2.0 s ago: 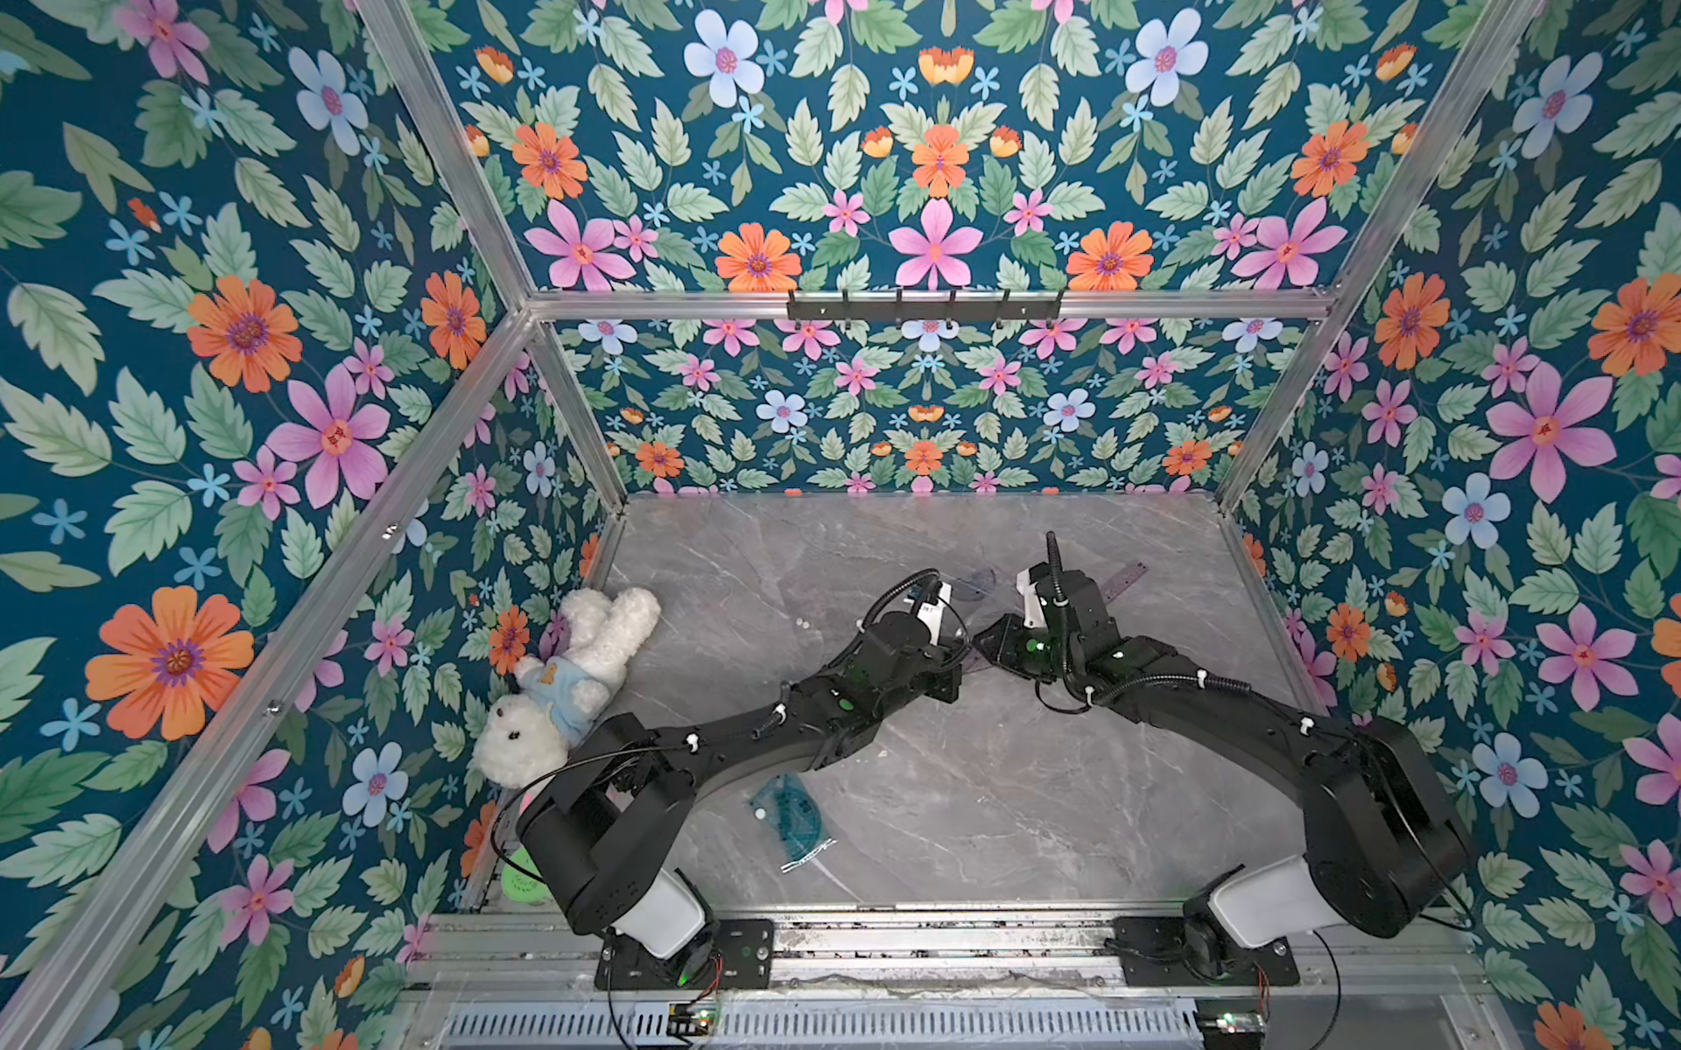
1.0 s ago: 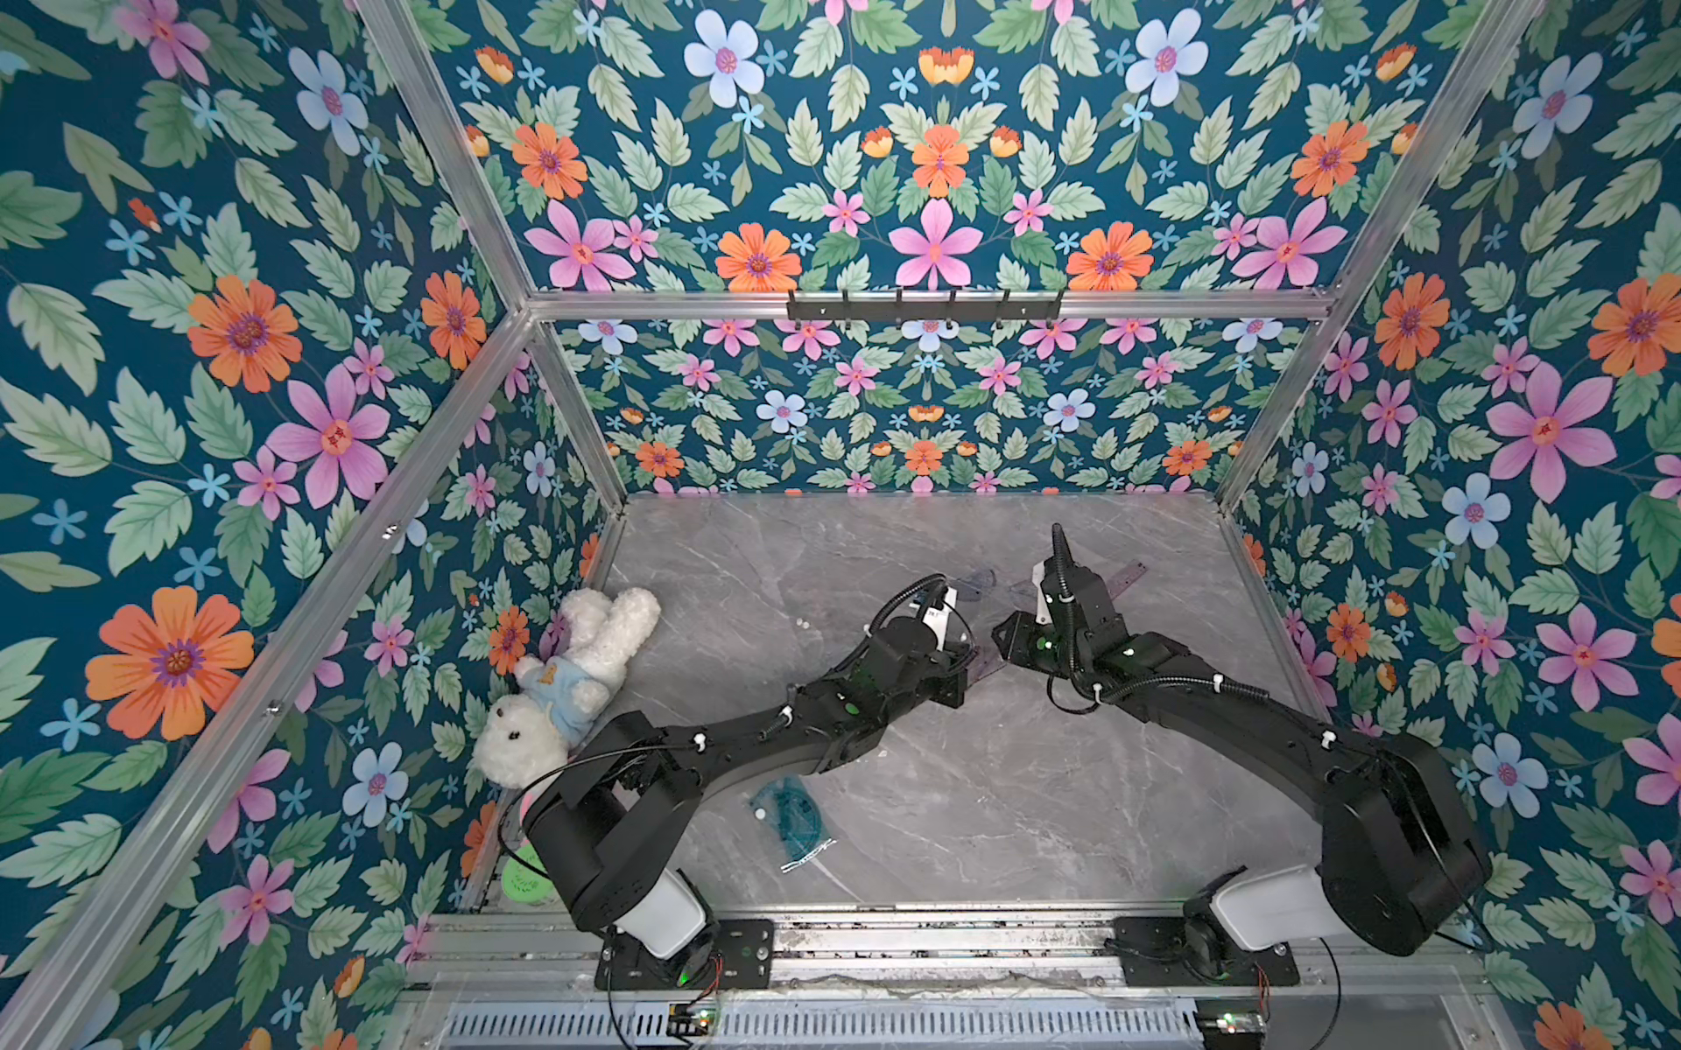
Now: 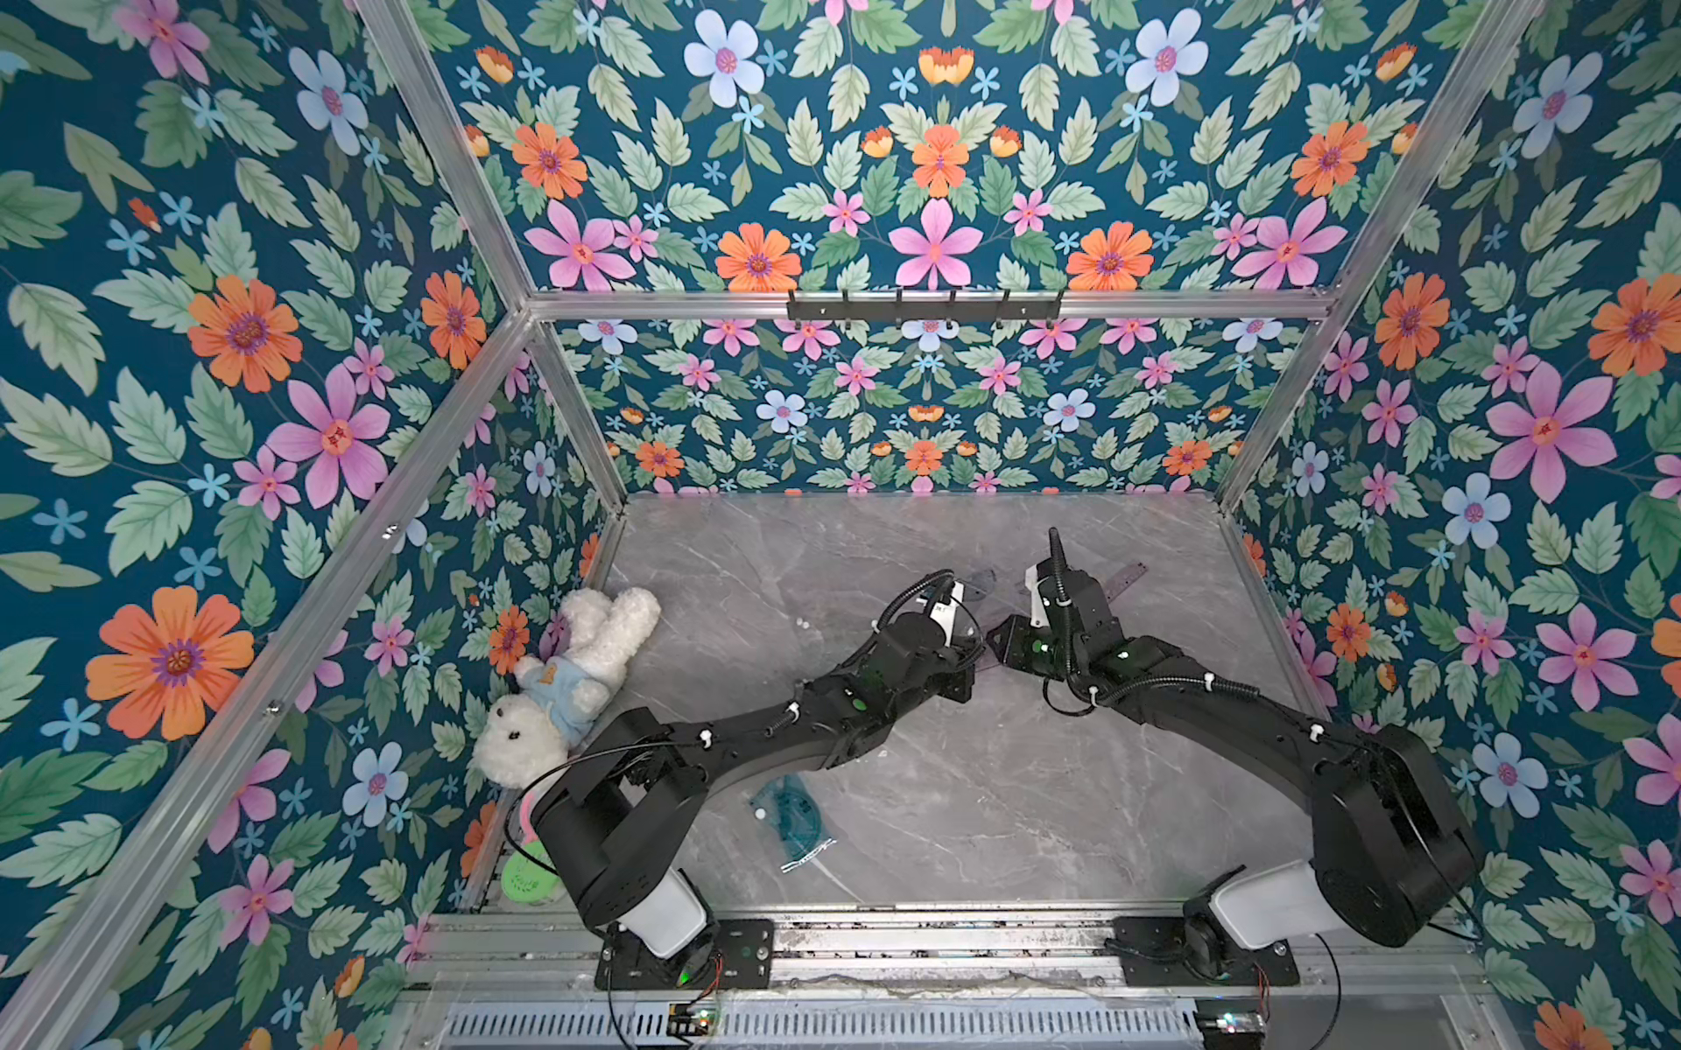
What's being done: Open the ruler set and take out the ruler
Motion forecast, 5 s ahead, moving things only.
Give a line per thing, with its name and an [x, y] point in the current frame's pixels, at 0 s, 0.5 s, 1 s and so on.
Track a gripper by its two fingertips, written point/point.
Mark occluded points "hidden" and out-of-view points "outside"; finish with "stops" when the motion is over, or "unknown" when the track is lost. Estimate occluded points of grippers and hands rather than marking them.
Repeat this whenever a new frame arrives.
purple triangle ruler: [985, 654] [985, 656] [1019, 646] [1109, 665] [1148, 668] [1141, 653] [1135, 643] [1133, 637] [1137, 635] [1137, 635] hidden
robot's right gripper: [988, 637]/[999, 640] [998, 634]/[998, 634] [1031, 625]/[1031, 625] [1149, 643]/[1149, 643] [1177, 652]/[1177, 652] [1166, 643]/[1166, 643] [1158, 637]/[1159, 641] [1152, 623]/[1157, 646] [1162, 620]/[1176, 649] [1066, 634]/[1067, 635] [1017, 635]/[1017, 636]

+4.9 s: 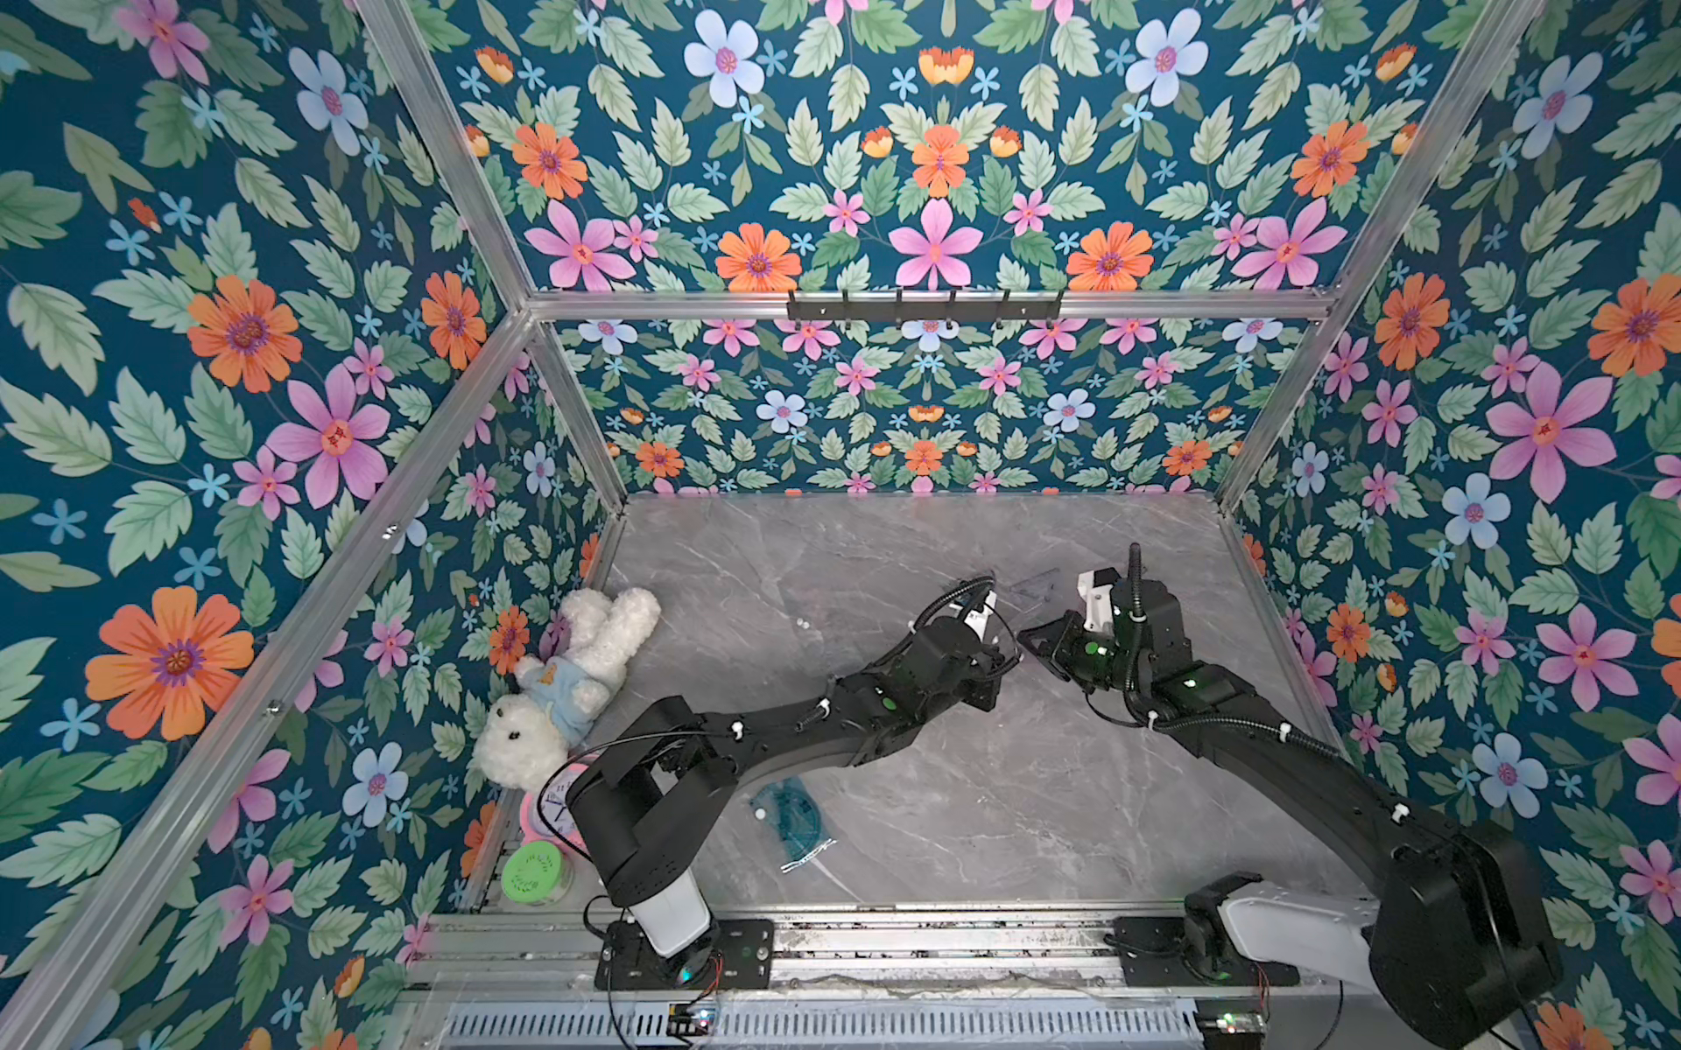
purple protractor: [995, 659] [998, 659] [995, 661] [997, 663] [1002, 665] [1009, 667] [1017, 669] [1024, 669] [1032, 667] stops
clear plastic pouch: [1006, 651] [1009, 651] [1006, 654] [1006, 656] [1009, 658] [1014, 661] [1019, 664] [1024, 664] [1027, 661] [973, 638] [919, 614]
robot's left gripper: [994, 650]/[996, 650] [1000, 651]/[1002, 651] [999, 655]/[1000, 655] [998, 659]/[1000, 659] [998, 661]/[1000, 662] [1002, 661]/[1004, 662] [1009, 660]/[1010, 661] [1018, 654]/[1020, 655] [1026, 650]/[1028, 651] [1020, 653]/[1021, 654] [922, 627]/[923, 627]
robot's right gripper: [1020, 636]/[1020, 636] [1020, 638]/[1028, 645] [1015, 642]/[1029, 652] [1018, 639]/[1035, 647] [1010, 658]/[1028, 666] [1006, 667]/[1022, 675] [1013, 667]/[1026, 674] [1017, 675]/[1023, 679] [1015, 677]/[1019, 679] [1025, 669]/[1025, 670] [1056, 678]/[1057, 679]

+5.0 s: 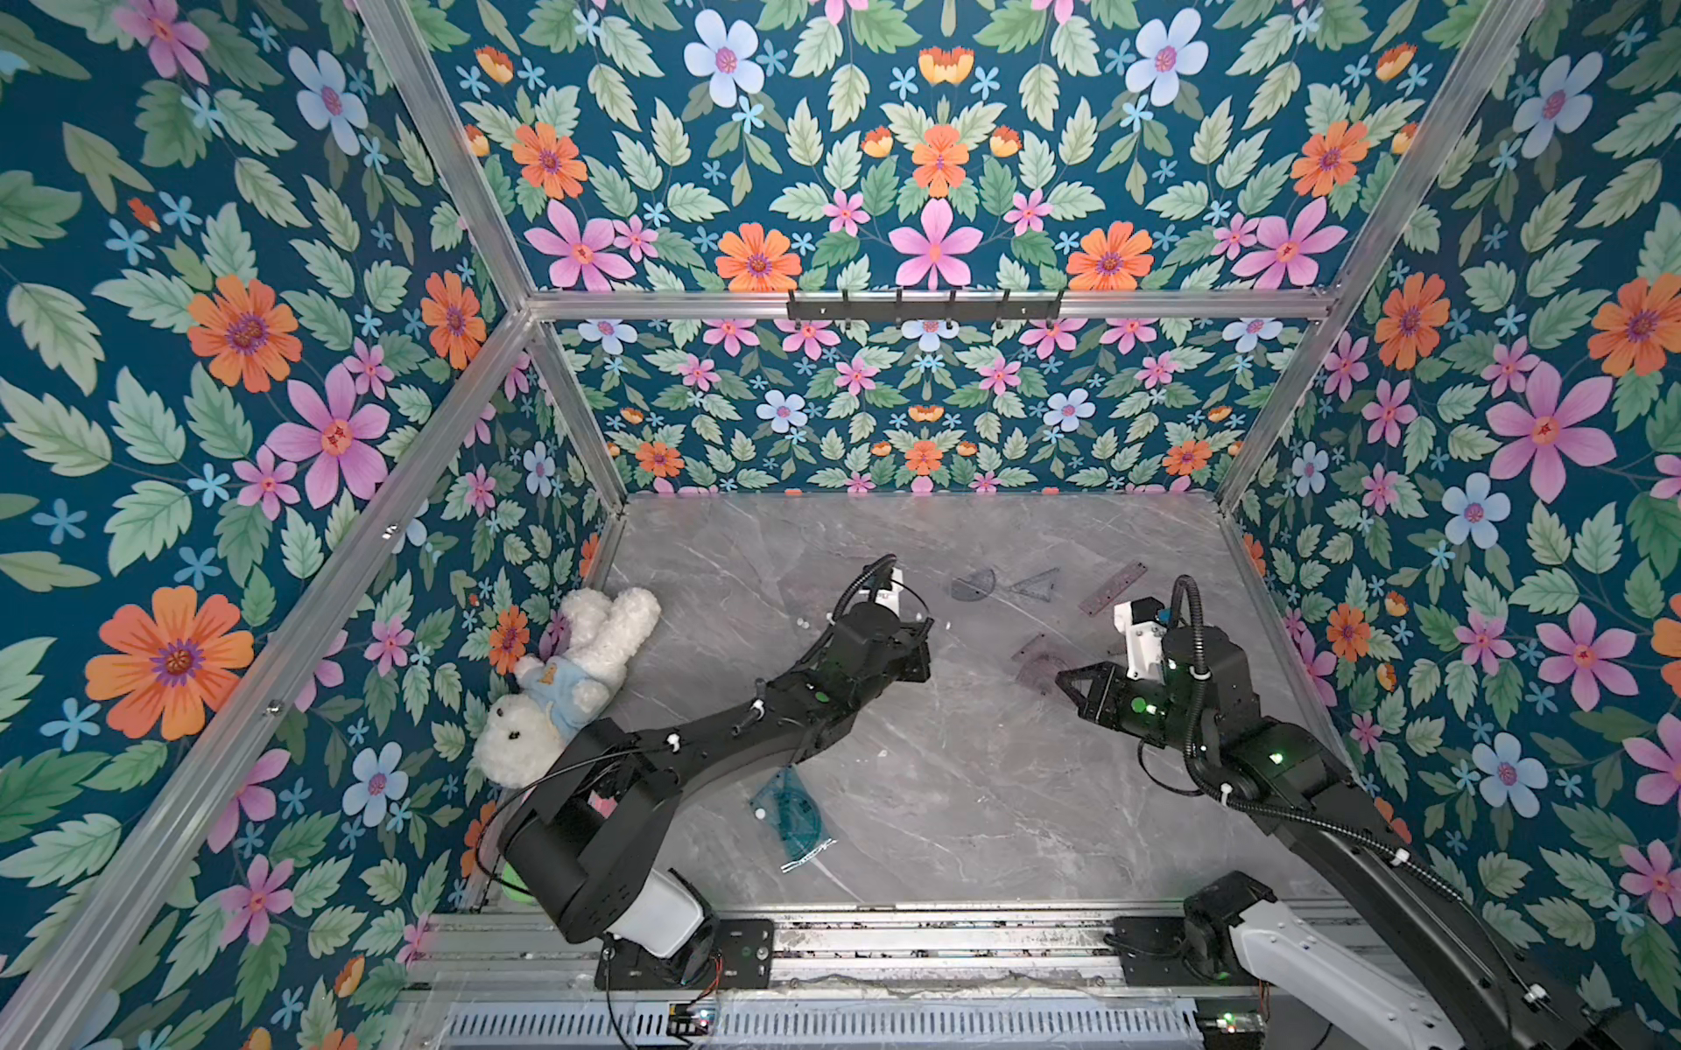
purple protractor: [1040, 659] [1017, 651] [983, 644] [967, 642] [964, 646] stops
clear plastic pouch: [919, 614] [801, 604] [786, 593] stops
robot's left gripper: [922, 627]/[923, 627] [819, 618]/[821, 618] [785, 635]/[786, 634] [795, 631]/[796, 631] [792, 624]/[793, 624] [790, 625]/[790, 624] [780, 625]/[782, 624] [746, 660]/[775, 644] [707, 679]/[760, 647] [723, 766]/[767, 719] [722, 803]/[761, 759]
robot's right gripper: [1056, 678]/[1057, 679] [1019, 655]/[1020, 655] [974, 642]/[975, 642] [975, 641]/[976, 641] [972, 642]/[979, 648] [979, 645]/[993, 654] [994, 650]/[1023, 660] [997, 652]/[1027, 661] [966, 664]/[997, 666] [923, 726]/[957, 717] [930, 726]/[964, 716]

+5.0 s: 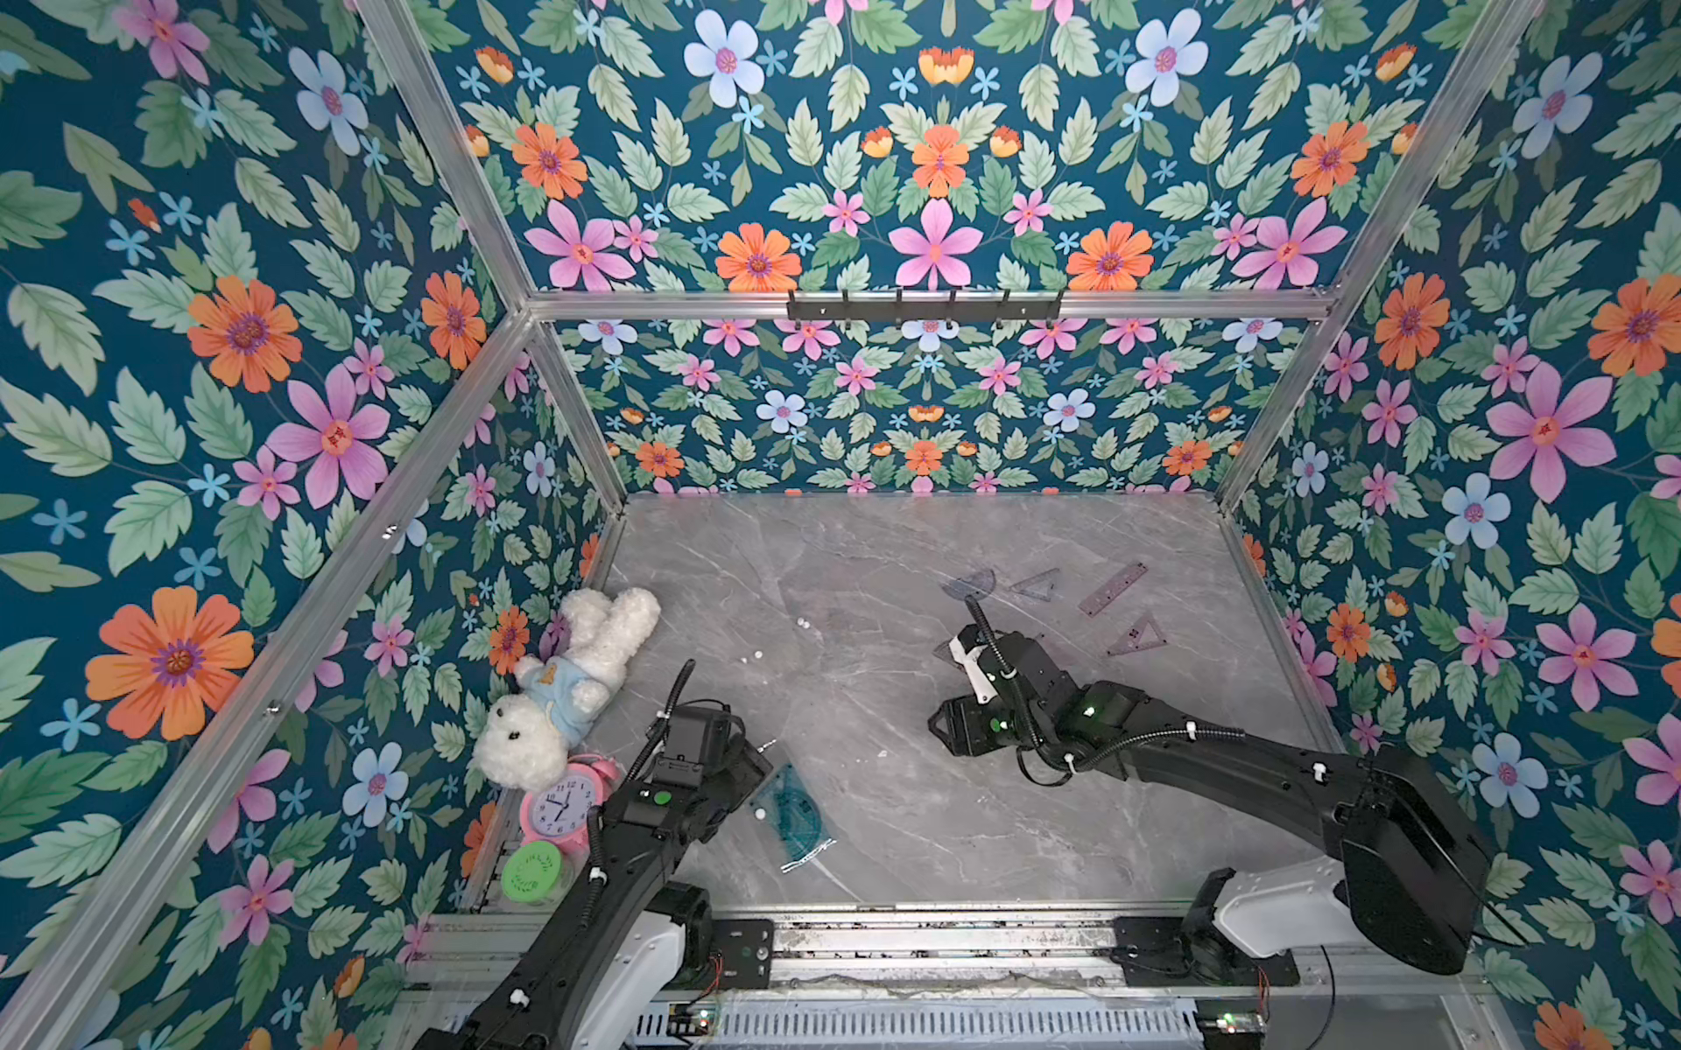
teal ruler set in clear pouch: [791, 814] [795, 812] [804, 807] [815, 810] [817, 811] [817, 813] [822, 811] [842, 813] [850, 816] stops
robot's left gripper: [722, 803]/[761, 759] [740, 794]/[775, 760] [765, 776]/[781, 761] [788, 766]/[790, 764] [791, 763]/[792, 762] [758, 777]/[799, 756] [783, 813]/[827, 798] [811, 800]/[840, 788] [812, 802]/[840, 789] [827, 809]/[853, 797] [837, 809]/[861, 797]
robot's right gripper: [930, 726]/[964, 716] [930, 726]/[963, 717] [933, 723]/[966, 715] [933, 726]/[966, 719] [926, 728]/[960, 722] [912, 733]/[947, 728] [914, 733]/[950, 727] [912, 745]/[945, 741] [906, 780]/[939, 786] [873, 791]/[899, 801] [865, 789]/[884, 800]

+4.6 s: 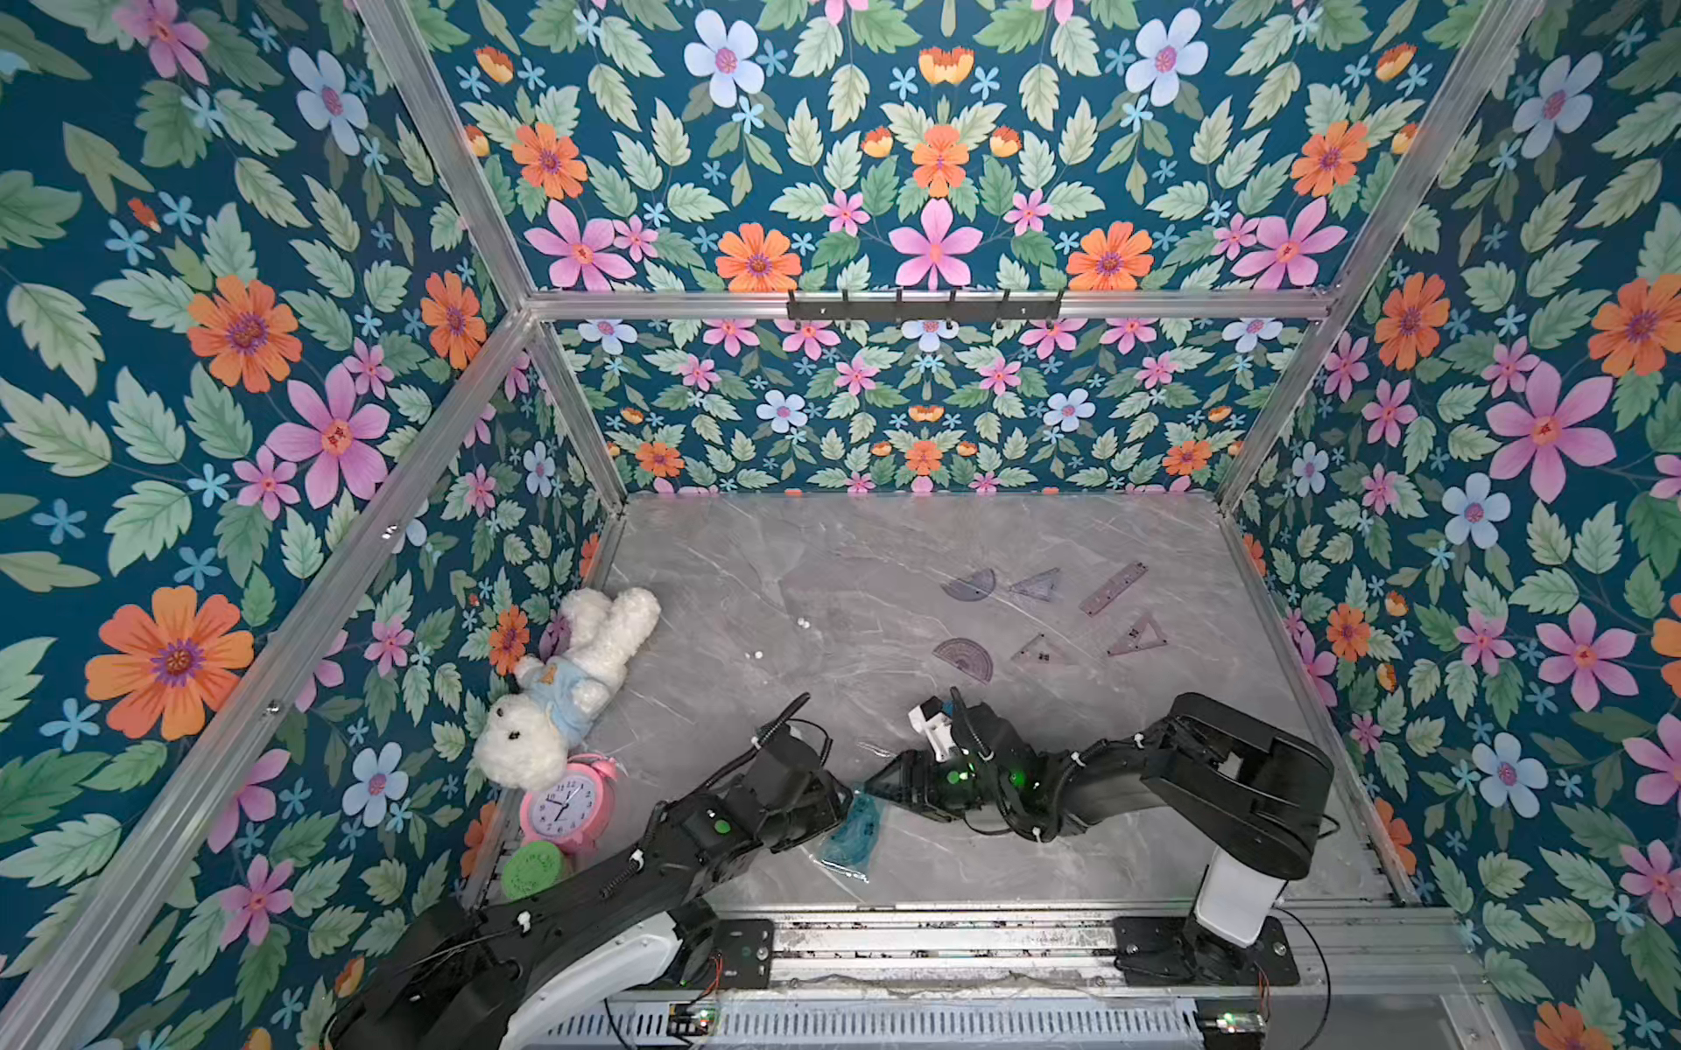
teal ruler set in clear pouch: [851, 827] [853, 827] [855, 827] [856, 825] [854, 819] [854, 816] [856, 820] [862, 817] [864, 811] [871, 803] [916, 773]
robot's left gripper: [827, 811]/[852, 799] [840, 807]/[864, 795] [831, 810]/[854, 799] [832, 809]/[853, 798] [831, 810]/[852, 798] [833, 808]/[852, 796] [834, 803]/[852, 791] [843, 796]/[861, 786] [839, 799]/[858, 788] [833, 791]/[854, 778] [828, 728]/[867, 719]
robot's right gripper: [870, 790]/[894, 801] [865, 790]/[884, 800] [871, 793]/[887, 801] [869, 791]/[880, 796] [860, 783]/[873, 789] [857, 781]/[868, 787] [860, 792]/[878, 798] [863, 802]/[881, 810] [866, 799]/[874, 803] [871, 799]/[872, 799] [877, 763]/[878, 763]

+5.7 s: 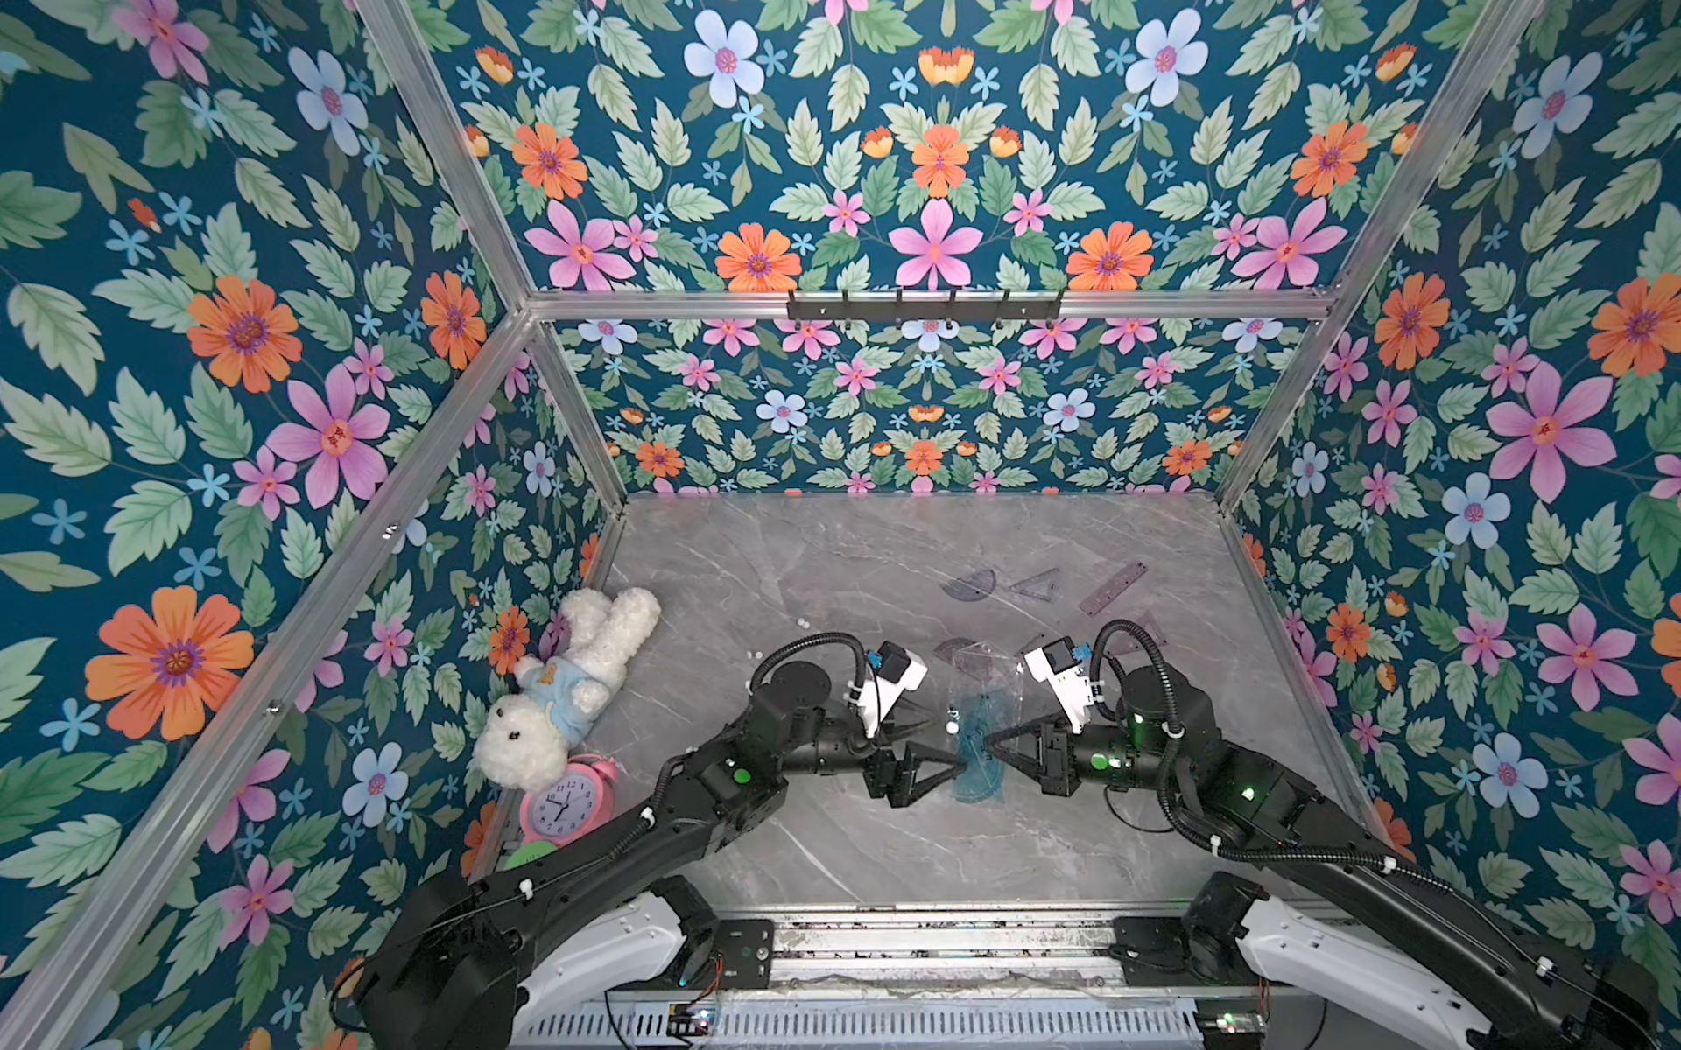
teal ruler set in clear pouch: [980, 732] [983, 723] [987, 718] [990, 717] [994, 712] [1000, 698] [1011, 675] stops
robot's left gripper: [941, 720]/[966, 764] [953, 737]/[965, 765] [959, 743]/[960, 745] [963, 740]/[963, 741] [967, 736]/[968, 737] [941, 697]/[964, 725] [914, 653]/[955, 679] [946, 646]/[989, 674] [974, 655]/[1015, 685] [951, 637]/[993, 659] [949, 633]/[991, 653]
robot's right gripper: [984, 744]/[985, 743] [990, 730]/[991, 729] [988, 726]/[989, 725] [977, 721]/[987, 715] [972, 711]/[977, 709] [987, 696]/[989, 695] [997, 661]/[999, 661] stops

